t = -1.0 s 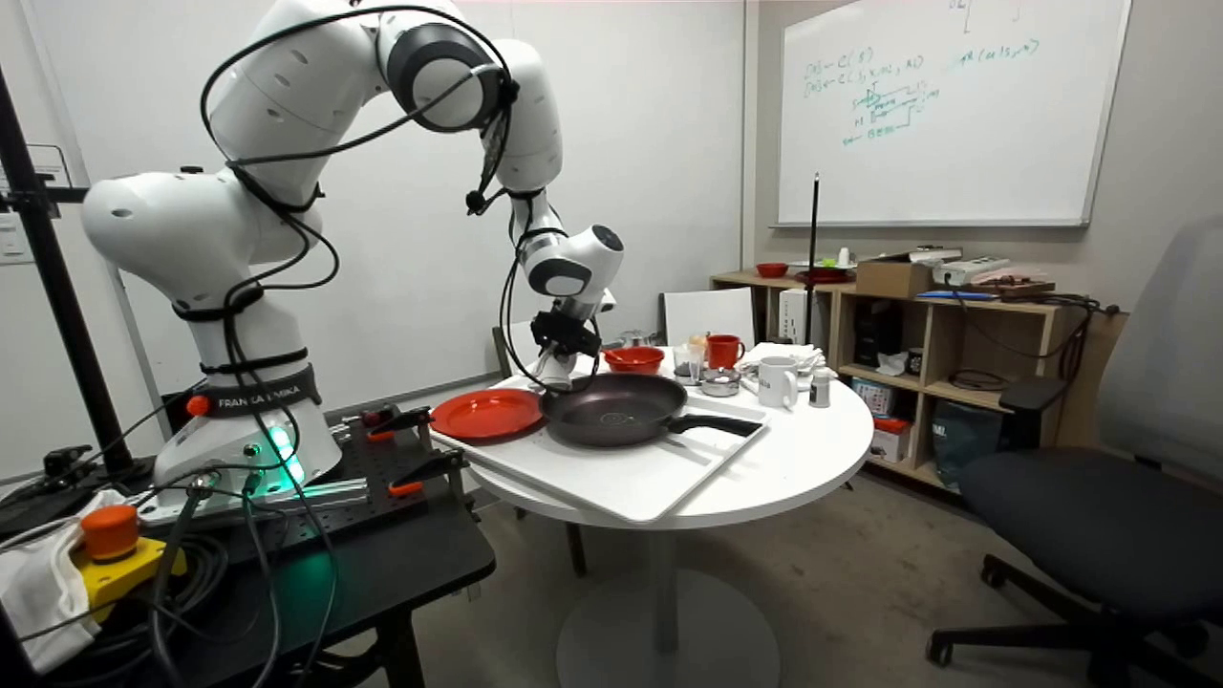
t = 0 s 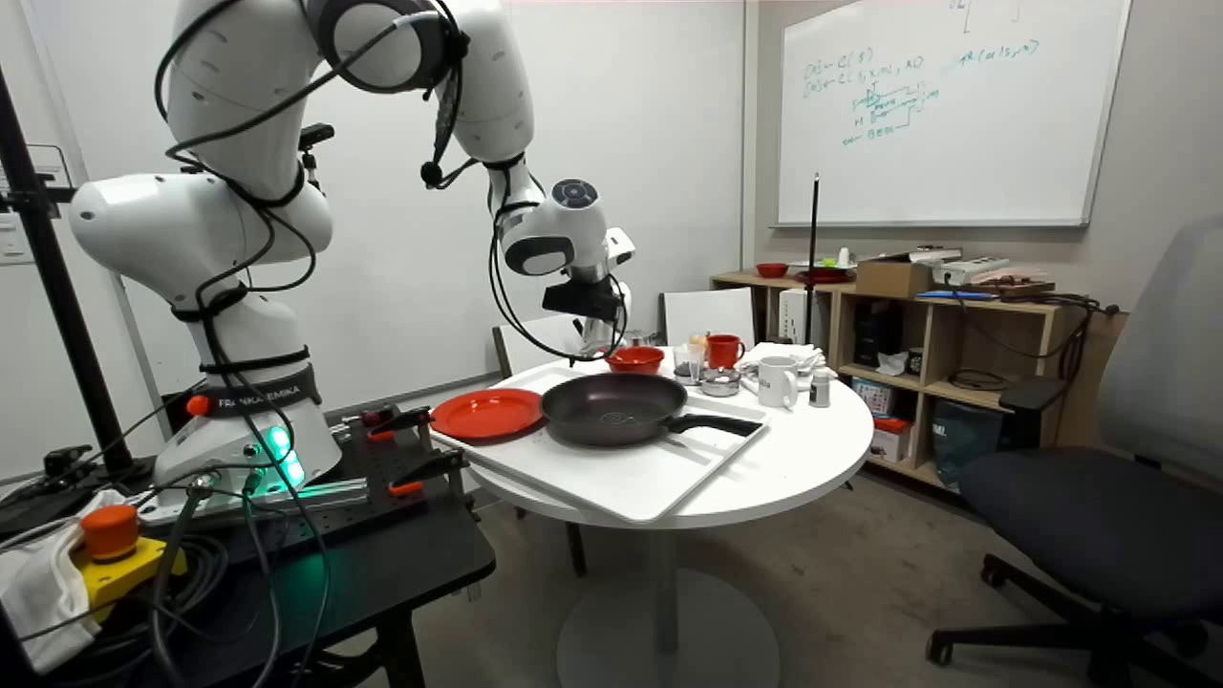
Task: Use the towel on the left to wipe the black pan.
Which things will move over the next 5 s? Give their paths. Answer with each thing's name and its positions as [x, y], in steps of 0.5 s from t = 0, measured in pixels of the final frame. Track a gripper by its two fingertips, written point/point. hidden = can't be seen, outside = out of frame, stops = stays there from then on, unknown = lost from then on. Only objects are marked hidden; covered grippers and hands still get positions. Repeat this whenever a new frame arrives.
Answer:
white towel with red stripes: [596, 348] [637, 339] [665, 338] [654, 364] [637, 407] [636, 439] [641, 460] [649, 470] [656, 467] stops
gripper: [601, 321]/[595, 320] [645, 326]/[638, 325] [666, 335]/[660, 334] [649, 365]/[644, 364] [633, 404]/[628, 402] [636, 441]/[632, 438] [644, 462]/[640, 459] [649, 468]/[640, 460] [669, 437]/[647, 422] [660, 382]/[634, 373] [638, 359]/[609, 352]

